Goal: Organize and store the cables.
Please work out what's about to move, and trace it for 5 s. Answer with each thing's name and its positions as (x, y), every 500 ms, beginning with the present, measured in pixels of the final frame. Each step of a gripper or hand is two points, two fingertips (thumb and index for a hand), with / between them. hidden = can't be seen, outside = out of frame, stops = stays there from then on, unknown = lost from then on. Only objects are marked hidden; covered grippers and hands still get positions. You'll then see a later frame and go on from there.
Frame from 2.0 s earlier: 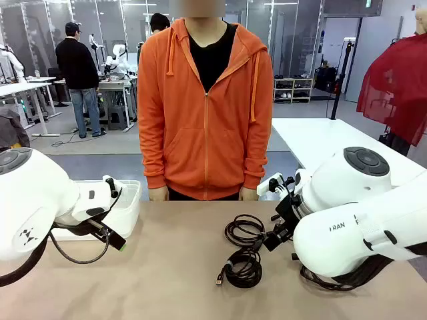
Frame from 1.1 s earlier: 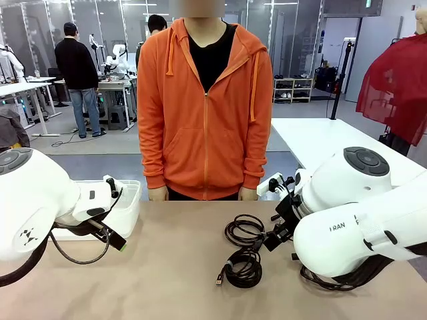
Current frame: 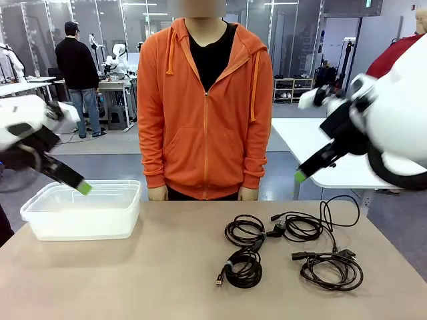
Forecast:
coiled black power cable: (330, 270) (330, 270) (330, 270) (330, 270) (330, 270) (330, 270) (330, 267) (295, 187) (266, 137) (249, 129) (231, 120)
hand on the left: (167, 199)/(163, 205) (167, 199)/(163, 205) (171, 199)/(167, 205) (173, 199)/(169, 205) (175, 199)/(171, 204) (177, 197)/(172, 202) (179, 195)/(175, 198) (200, 187)/(198, 193) (223, 163)/(225, 173) (218, 141)/(222, 152) (213, 118)/(219, 132)
hand on the right: (240, 199)/(244, 205) (240, 199)/(244, 205) (242, 199)/(246, 205) (243, 196)/(246, 201) (260, 187)/(261, 193) (338, 243)/(333, 259) (350, 252)/(338, 263) (303, 186)/(299, 197) (266, 134)/(262, 145) (251, 124)/(246, 136) (236, 115)/(230, 126)
robot's left gripper: (88, 191)/(67, 180) (29, 168)/(12, 155) outside outside outside outside outside outside outside outside (89, 166)/(77, 152)
robot's right gripper: (322, 164)/(298, 178) (388, 128)/(368, 144) outside outside stops

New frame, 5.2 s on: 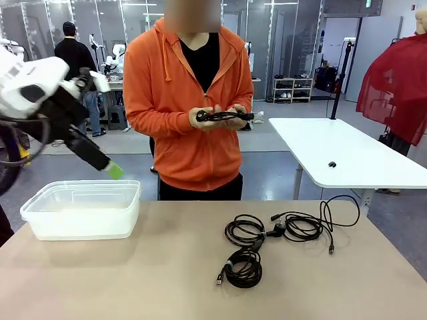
coiled black power cable: (224, 117) (222, 118) (224, 120) (239, 123) (246, 122) (251, 118) (253, 117) (252, 119) (250, 123) (247, 131) (244, 135)
hand on the left: (211, 109)/(218, 124) (213, 112)/(218, 125) (217, 114)/(220, 127) (228, 116)/(230, 129) (234, 116)/(234, 129) (241, 114)/(242, 125) (246, 113)/(254, 123) (249, 117)/(253, 127) (246, 121)/(242, 130) (237, 124)/(242, 133) (233, 125)/(242, 131)
hand on the right: (230, 111)/(224, 122) (231, 111)/(225, 122) (232, 112)/(226, 123) (237, 116)/(234, 128) (250, 116)/(242, 127) (258, 116)/(247, 125) (256, 117)/(247, 127) (257, 117)/(247, 128) (250, 121)/(243, 130) (244, 122)/(240, 134) (243, 121)/(236, 133)
robot's left gripper: (116, 173)/(103, 159) (129, 170)/(113, 158) (133, 175)/(118, 162) (133, 175)/(118, 161) (133, 175)/(118, 161) (103, 186)/(89, 171) (62, 207)/(48, 187) (55, 206)/(41, 185) stops
robot's right gripper: outside outside outside outside (424, 165)/(418, 186) (331, 188)/(349, 219) (277, 209)/(301, 235) (273, 210)/(297, 235) (277, 204)/(294, 226) (273, 191)/(280, 210) (276, 193)/(280, 210)

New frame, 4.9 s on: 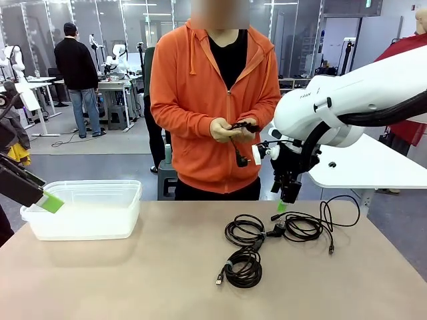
coiled black power cable: (243, 136) (246, 133) (247, 129) (242, 124) (246, 124) (248, 124) (248, 125) (248, 131) (252, 133) (255, 134) (252, 138)
hand on the left: (231, 127)/(240, 133) (240, 117)/(252, 127) (234, 120)/(241, 127) (230, 115)/(242, 125) (237, 118)/(246, 122) (242, 110)/(246, 117) (247, 106)/(250, 114) (249, 115)/(257, 122) (248, 123)/(256, 131) (246, 129)/(254, 138) (250, 130)/(252, 141)
hand on the right: (243, 122)/(235, 134) (244, 119)/(243, 129) (246, 117)/(241, 127) (252, 112)/(242, 122) (252, 111)/(243, 122) (253, 114)/(244, 123) (255, 117)/(245, 126) (257, 126)/(237, 137) (256, 126)/(243, 139) (254, 127)/(251, 139) (255, 138)/(246, 140)
robot's right gripper: (275, 192)/(280, 209) (274, 197)/(276, 213) (272, 195)/(274, 212) (267, 198)/(272, 216) (258, 213)/(267, 232) (258, 226)/(273, 246) (256, 229)/(272, 250) (255, 228)/(272, 248) (255, 231)/(272, 250) (262, 241)/(265, 243) (261, 238)/(265, 242)

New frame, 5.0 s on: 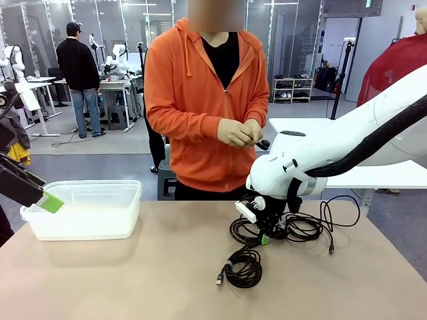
coiled black power cable with grey tie: (256, 231) (256, 228) (259, 216) (248, 210) (216, 216) (192, 232) (189, 241) (185, 251) (183, 258) stops
coiled black power cable: (252, 138) (246, 140) (242, 137) (240, 127) (250, 143) hidden hidden hidden hidden hidden hidden
hand on the left: (250, 130)/(252, 141) (242, 130)/(242, 140) (238, 132)/(238, 141) (231, 119)/(236, 131) (232, 133)/(238, 141) outside outside outside outside outside outside
hand on the right: (255, 138)/(246, 140) (249, 136)/(242, 143) (245, 133)/(241, 143) (245, 124)/(240, 135) (262, 148)/(258, 159) outside outside outside outside (338, 160)/(334, 169) (330, 141)/(326, 149)
robot's right gripper: (261, 238)/(265, 242) (261, 235)/(265, 239) (262, 219)/(265, 223) (249, 213)/(251, 218) (213, 220)/(213, 224) (185, 240)/(184, 245) (178, 254)/(176, 261) (181, 247)/(175, 267) (185, 240)/(178, 260) (208, 216)/(204, 236) (265, 191)/(264, 211)

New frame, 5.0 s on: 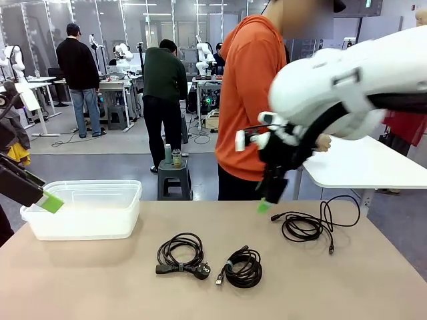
coiled black power cable: hidden (334, 145) (332, 133) (309, 135) (286, 141) (269, 140) (254, 127) (252, 128) (254, 129) (256, 133) (261, 125)
hand on the left: outside (318, 156)/(315, 162) (316, 145)/(312, 151) (306, 124)/(308, 137) (286, 126)/(290, 139) (272, 126)/(271, 139) (258, 117)/(254, 130) (251, 120)/(248, 128) (254, 124)/(250, 131) (253, 121)/(254, 130) (254, 113)/(256, 123)
hand on the right: (330, 141)/(326, 149) (336, 136)/(336, 148) (340, 126)/(333, 133) (327, 123)/(313, 128) (302, 122)/(289, 131) (272, 119)/(267, 131) (256, 113)/(252, 125) (252, 114)/(250, 127) (256, 115)/(256, 127) (263, 116)/(257, 128) (263, 113)/(258, 123)
robot's left gripper: (56, 206)/(42, 186) (69, 206)/(56, 184) (138, 206)/(133, 180) (169, 233)/(170, 204) (169, 241)/(173, 212) (169, 252)/(175, 222) (172, 272)/(181, 243) (174, 279)/(180, 251) (176, 279)/(180, 253) (180, 276)/(181, 270) (181, 272)/(181, 271)
robot's right gripper: (265, 191)/(264, 211) (325, 183)/(328, 203) (363, 184)/(368, 204) (359, 183)/(364, 204) stops

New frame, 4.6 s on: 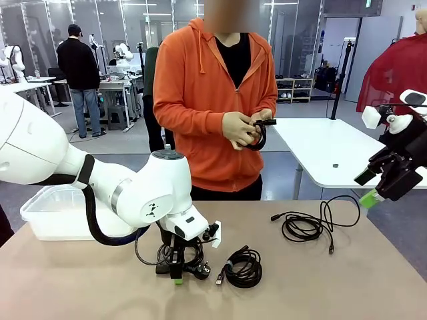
coiled black power cable with grey tie: (183, 258) (183, 259) (176, 249) (159, 223) (135, 199) (82, 185) (59, 183) (59, 184) (52, 180) (53, 185) (62, 194)
coiled black power cable: (256, 134) (262, 122) (263, 115) (257, 113) (250, 112) (244, 114) (249, 123) (250, 128) (250, 121) (250, 118) (252, 116)
hand on the left: (252, 121)/(255, 130) (255, 111)/(256, 122) (255, 104)/(255, 114) (251, 98)/(250, 106) (248, 94)/(247, 101) (250, 94)/(250, 102) (253, 102)/(252, 112) (256, 108)/(254, 117) (257, 102)/(255, 111) (253, 97)/(251, 105) (253, 95)/(252, 105)
hand on the right: (264, 116)/(258, 129) (262, 112)/(258, 122) (260, 109)/(256, 117) (258, 105)/(252, 113) (256, 102)/(249, 110) (253, 101)/(248, 112) (256, 100)/(253, 119) (257, 107)/(255, 124) (259, 100)/(255, 119) (255, 99)/(253, 116) (254, 95)/(252, 111)
robot's left gripper: (181, 273)/(181, 273) (180, 272)/(181, 269) (180, 271)/(181, 266) (163, 231)/(165, 226) (132, 207)/(133, 202) (80, 197)/(80, 193) (55, 196)/(56, 191) (57, 197)/(58, 192) (47, 192)/(49, 188) (48, 196)/(51, 192) (56, 204)/(59, 201)

